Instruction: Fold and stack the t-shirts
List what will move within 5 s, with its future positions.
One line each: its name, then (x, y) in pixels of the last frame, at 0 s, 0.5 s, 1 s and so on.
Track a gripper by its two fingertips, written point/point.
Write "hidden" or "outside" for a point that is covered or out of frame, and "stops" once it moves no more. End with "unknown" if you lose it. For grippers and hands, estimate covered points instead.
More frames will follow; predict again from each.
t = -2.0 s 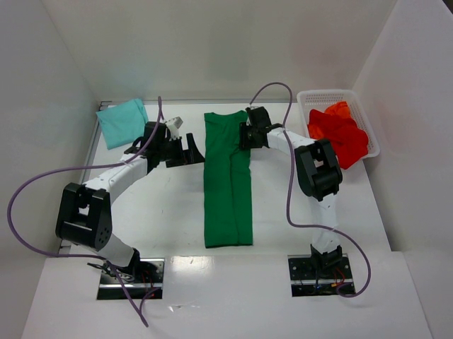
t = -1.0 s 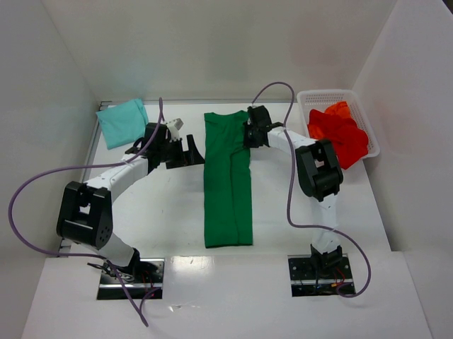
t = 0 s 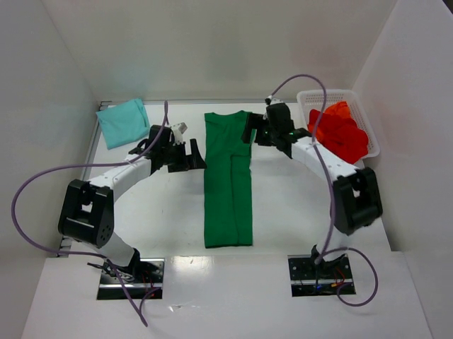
green t-shirt: (228, 178) (228, 178) (228, 178) (228, 178) (228, 178) (228, 178) (228, 178) (228, 178) (228, 177) (229, 171) (228, 161)
robot's left gripper: (189, 169)/(206, 166) (199, 190)/(217, 190) (198, 211)/(217, 210) (197, 225)/(215, 222) (197, 233)/(215, 231) (197, 235)/(215, 232) (200, 237)/(216, 234) (203, 243)/(216, 239) (208, 241)/(208, 241) (214, 222)/(214, 222) (209, 186)/(209, 186)
robot's right gripper: (242, 137)/(263, 140) (250, 178)/(270, 182) (240, 216)/(258, 220) (243, 231)/(258, 236) (245, 242)/(260, 246) (244, 238)/(255, 241) (246, 239)/(251, 240) (247, 239)/(249, 239) (247, 238)/(247, 238) (242, 221)/(242, 221) (247, 187)/(247, 187)

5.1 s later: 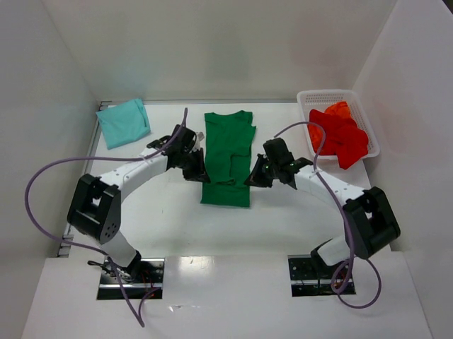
robot's left gripper: (210, 181)/(210, 181) (210, 166)/(210, 166) (212, 162)/(212, 162) (206, 160)/(214, 158) (197, 142)/(210, 140) (211, 163)/(211, 163) (213, 171)/(213, 171) (216, 161)/(216, 161) (213, 152)/(213, 152) (200, 148)/(212, 146) (189, 156)/(206, 155)
robot's right gripper: (246, 183)/(246, 183) (248, 164)/(248, 164) (248, 158)/(248, 158) (244, 157)/(249, 160) (250, 142)/(252, 143) (244, 151)/(244, 151) (239, 163)/(239, 163) (238, 165)/(238, 165) (238, 157)/(238, 157) (246, 144)/(248, 144) (245, 161)/(263, 167)

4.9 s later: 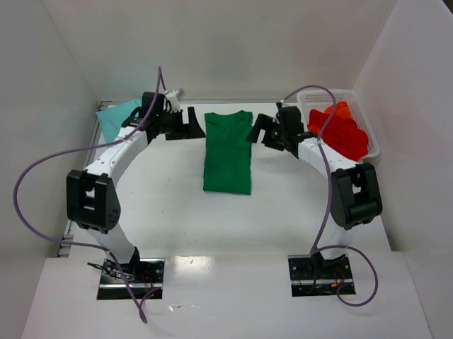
green t-shirt: (228, 153) (228, 153) (228, 153) (228, 153) (228, 153) (228, 153) (227, 159) (225, 167) (224, 166) (224, 162) (224, 158)
robot's left gripper: (188, 137)/(205, 136) (188, 184)/(205, 181) (193, 186)/(209, 183) (194, 188)/(210, 185) (202, 188)/(213, 187) (208, 189)/(208, 189) (208, 193)/(208, 193) (205, 197)/(205, 197) (203, 191)/(203, 191) (204, 164)/(204, 164) (203, 146)/(203, 146)
robot's right gripper: (247, 139)/(265, 144) (242, 185)/(257, 189) (243, 188)/(252, 191) (244, 189)/(245, 190) (244, 189)/(245, 190) (246, 189)/(246, 189) (251, 189)/(251, 189) (254, 192)/(254, 192) (250, 183)/(250, 183) (246, 157)/(246, 157) (242, 141)/(242, 141)

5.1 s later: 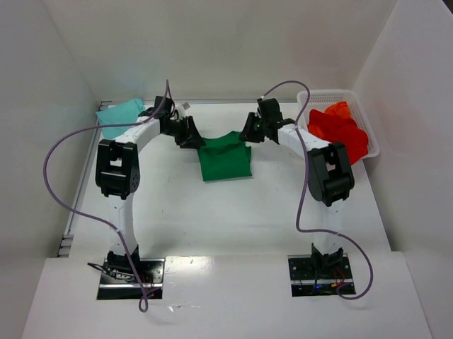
green t-shirt: (224, 157) (224, 157) (225, 157) (225, 155) (225, 151) (226, 148) (226, 146) stops
robot's left gripper: (199, 148)/(205, 144) (186, 138)/(197, 132) (212, 141)/(212, 141) (212, 144)/(212, 144) (206, 137)/(206, 137) (205, 136)/(205, 136) (186, 138)/(200, 131) (190, 168)/(205, 157) (198, 163)/(210, 150) (206, 157)/(217, 142) (210, 150)/(219, 137)
robot's right gripper: (240, 138)/(243, 139) (248, 129)/(250, 130) (236, 141)/(236, 141) (233, 140)/(233, 140) (234, 139)/(234, 139) (237, 131)/(237, 131) (237, 122)/(237, 122) (242, 136)/(242, 136) (243, 149)/(243, 149) (242, 149)/(242, 149) (239, 149)/(239, 149)

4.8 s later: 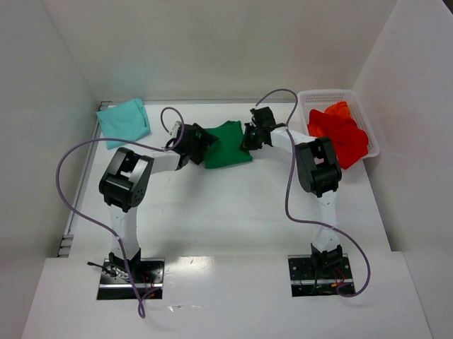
green t-shirt: (225, 145) (224, 143) (222, 141) (204, 136) (152, 114) (137, 115) (130, 121) (115, 128) (113, 129) stops
folded teal t-shirt: (124, 124) (124, 124) (124, 124) (124, 124) (123, 125) (120, 125) (118, 125) (108, 128) stops
robot's left gripper: (206, 155)/(217, 139) (208, 148)/(216, 139) (212, 146)/(214, 145) (193, 135)/(193, 135) (147, 109)/(147, 109) (125, 110)/(125, 110) (118, 117)/(118, 117) (102, 132)/(102, 132) (90, 136)/(105, 125) (74, 106)/(92, 95) (107, 140)/(123, 131)
robot's right gripper: (240, 149)/(240, 149) (239, 150)/(239, 150) (237, 148)/(237, 148) (226, 143)/(244, 145) (241, 134)/(261, 137) (245, 151)/(265, 156) stops

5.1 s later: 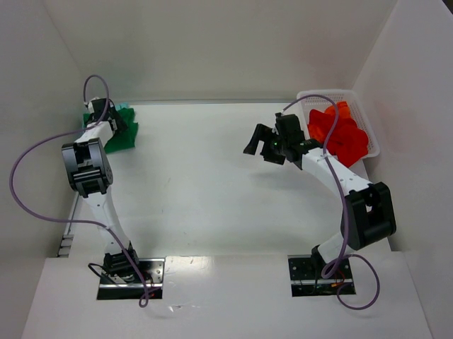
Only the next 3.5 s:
green t-shirt: (111, 130) (111, 131) (110, 131) (115, 125) stops
folded teal t-shirt: (108, 129) (108, 129) (108, 129) (111, 123) stops
robot's left gripper: (104, 139)/(120, 129) (96, 135)/(112, 125) (95, 138)/(110, 129) (103, 131)/(117, 123) (110, 129)/(127, 119) (95, 102)/(114, 90) (155, 98)/(177, 97) (172, 120)/(193, 122)
robot's right gripper: (245, 151)/(264, 158) (244, 153)/(263, 160) (244, 153)/(263, 160) (244, 154)/(263, 161) (246, 152)/(265, 160) (283, 108)/(303, 118) (327, 98)/(347, 111) (328, 114)/(349, 127)

